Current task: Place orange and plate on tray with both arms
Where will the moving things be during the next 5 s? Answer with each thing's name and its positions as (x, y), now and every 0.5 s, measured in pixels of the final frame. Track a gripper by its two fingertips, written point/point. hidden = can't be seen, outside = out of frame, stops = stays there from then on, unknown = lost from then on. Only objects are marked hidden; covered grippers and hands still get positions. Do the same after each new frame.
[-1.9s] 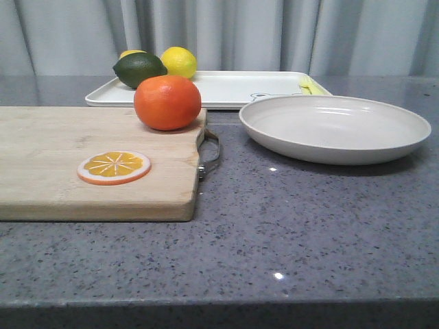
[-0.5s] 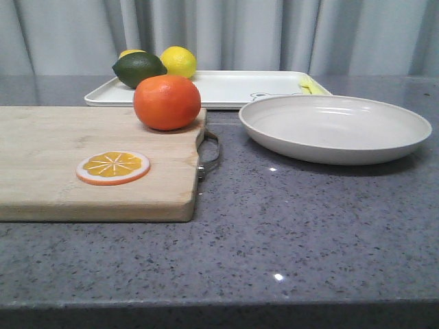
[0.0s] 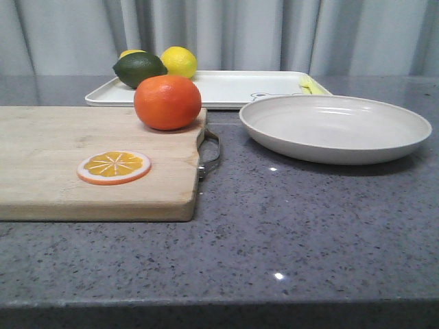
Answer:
whole orange: (167, 103) (167, 103) (167, 103) (167, 103) (167, 103) (167, 103) (167, 103) (166, 102) (163, 93) (155, 71) (231, 85)
robot's left gripper: outside outside outside outside outside (159, 46)/(196, 44) (160, 66)/(196, 69) (163, 94)/(199, 97) (164, 101)/(195, 103) (149, 78)/(178, 78) (247, 42)/(282, 42)

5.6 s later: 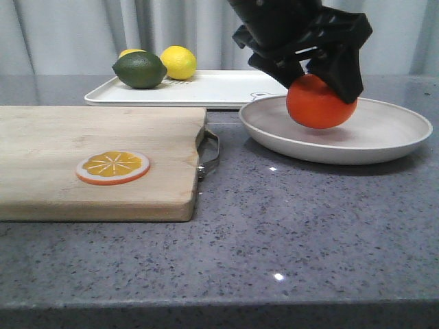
whole orange: (322, 101) (326, 112) stops
robot's left gripper: (321, 89)/(359, 94) (326, 105)/(365, 111) (327, 104)/(381, 112) outside outside outside outside stops
robot's right gripper: outside outside outside outside outside outside outside (434, 43)/outside (395, 102)/outside (389, 125)/outside (397, 129)/(425, 134)

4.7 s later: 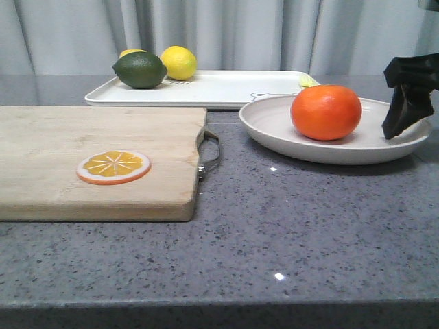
whole orange: (326, 112) (325, 112) (320, 102) (297, 49) (275, 27) (252, 51) (234, 70) (232, 71) stops
round off-white plate: (335, 129) (335, 129) (330, 119) (305, 64) (281, 40) (257, 63) (237, 81) (237, 82) stops
robot's right gripper: (388, 128)/outside (404, 128)/(414, 130) (402, 115)/(406, 116) (383, 30)/(387, 32) (331, 33)/(333, 34) (291, 57)/(293, 58) (286, 84)/(288, 85) (286, 83)/(288, 85) (278, 79)/(295, 88) (275, 12)/(298, 23) outside

